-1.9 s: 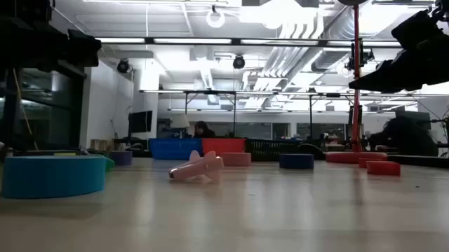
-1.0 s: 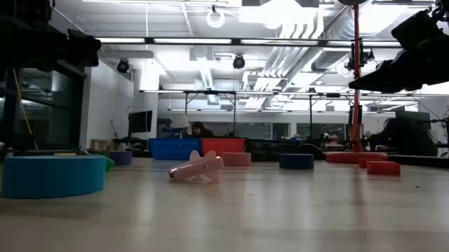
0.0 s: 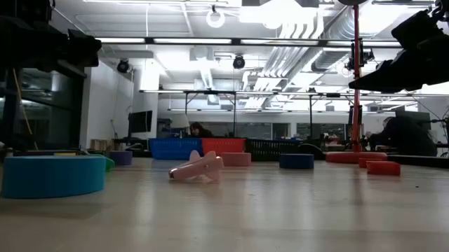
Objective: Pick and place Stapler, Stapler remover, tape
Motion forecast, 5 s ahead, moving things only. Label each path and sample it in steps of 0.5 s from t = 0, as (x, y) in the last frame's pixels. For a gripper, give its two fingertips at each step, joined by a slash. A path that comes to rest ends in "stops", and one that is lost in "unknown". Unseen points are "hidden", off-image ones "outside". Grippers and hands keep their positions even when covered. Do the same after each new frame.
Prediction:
robot's right gripper: (355, 85)/(349, 87) (355, 85)/(349, 87) (355, 85)/(349, 87) (355, 85)/(349, 87) (355, 87)/(349, 86) (353, 82)/(351, 93) (349, 84)/(351, 95) (365, 122)/(377, 126) (376, 151)/(386, 151) (368, 164)/(377, 162) (366, 169)/(373, 166)

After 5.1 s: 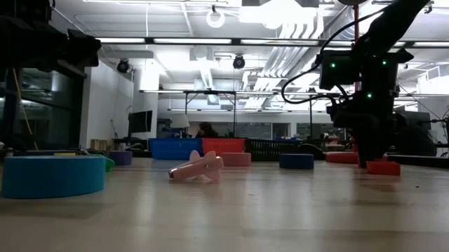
small red staple remover: (369, 163) (366, 159) (302, 125) (283, 127) hidden hidden hidden hidden hidden hidden hidden
robot's right gripper: (367, 169)/(373, 167) (357, 160)/(360, 160) (291, 120)/(293, 120) (279, 136)/(281, 136) (283, 144)/(287, 144) (279, 140)/(289, 140) (303, 109)/(309, 110) (375, 118)/(371, 122) (396, 129)/(384, 133) (403, 131)/(386, 135) (395, 154)/(381, 154)

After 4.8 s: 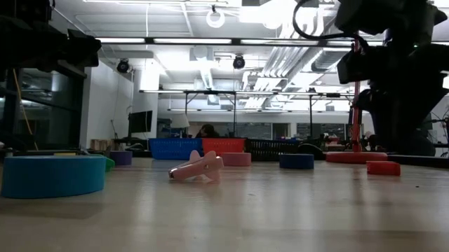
red mini stapler: (383, 168) (383, 168) (383, 168) (350, 148) (316, 129) (283, 109) hidden hidden hidden hidden hidden
robot's right gripper: (397, 144)/(382, 147) (394, 164)/(381, 163) (393, 176)/(382, 173) (387, 174)/(383, 173) (309, 126)/(309, 127) (282, 113)/(285, 114) (270, 133)/(274, 134) (274, 140)/(279, 140) (273, 138)/(283, 139) (297, 113)/(305, 114) (359, 103)/(368, 107)

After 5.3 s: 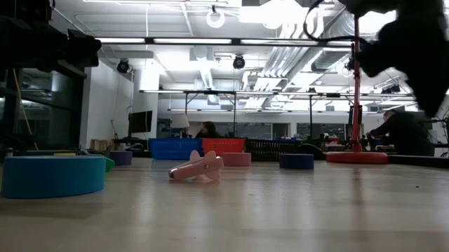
yellow tape roll: hidden hidden hidden hidden hidden hidden hidden (412, 73) (271, 82) (219, 101) (221, 117)
robot's right gripper: (429, 110)/(436, 117) outside outside outside outside outside outside (411, 68)/(408, 71) (251, 81)/(252, 82) (208, 93)/(209, 95) (211, 113)/(212, 114)

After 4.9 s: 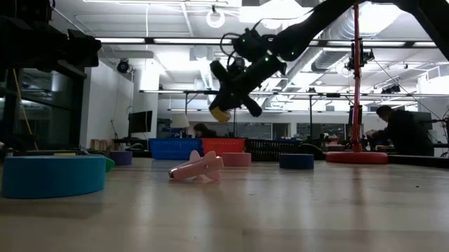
yellow tape roll: (220, 113) (226, 130) hidden hidden hidden hidden hidden hidden hidden hidden hidden
dark blue tape roll: (297, 161) (297, 161) (297, 161) (297, 161) (297, 161) (297, 161) (297, 161) (297, 161) (297, 161) (294, 157) (271, 132)
robot's right gripper: (210, 109)/(212, 110) (216, 126)/(219, 129) (220, 131)/(227, 136) (222, 128)/(228, 132) (266, 121)/(270, 123) (293, 125)/(294, 127) (309, 150)/(307, 151) (301, 155)/(304, 156) (299, 166)/(304, 165) (304, 166)/(305, 166) (280, 142)/(281, 142)

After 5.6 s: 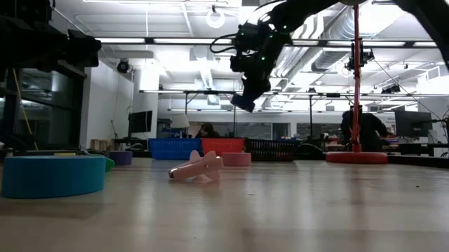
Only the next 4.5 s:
dark blue tape roll: (243, 103) (229, 120) (225, 132) (224, 137) hidden hidden hidden hidden hidden hidden
robot's right gripper: (242, 108)/(243, 108) (230, 122)/(231, 122) (229, 134)/(230, 134) (227, 139)/(230, 140) (226, 139)/(232, 141) (226, 139)/(231, 141) (226, 114)/(227, 117) (219, 105)/(219, 110) (233, 124)/(239, 126) (240, 142)/(247, 143)

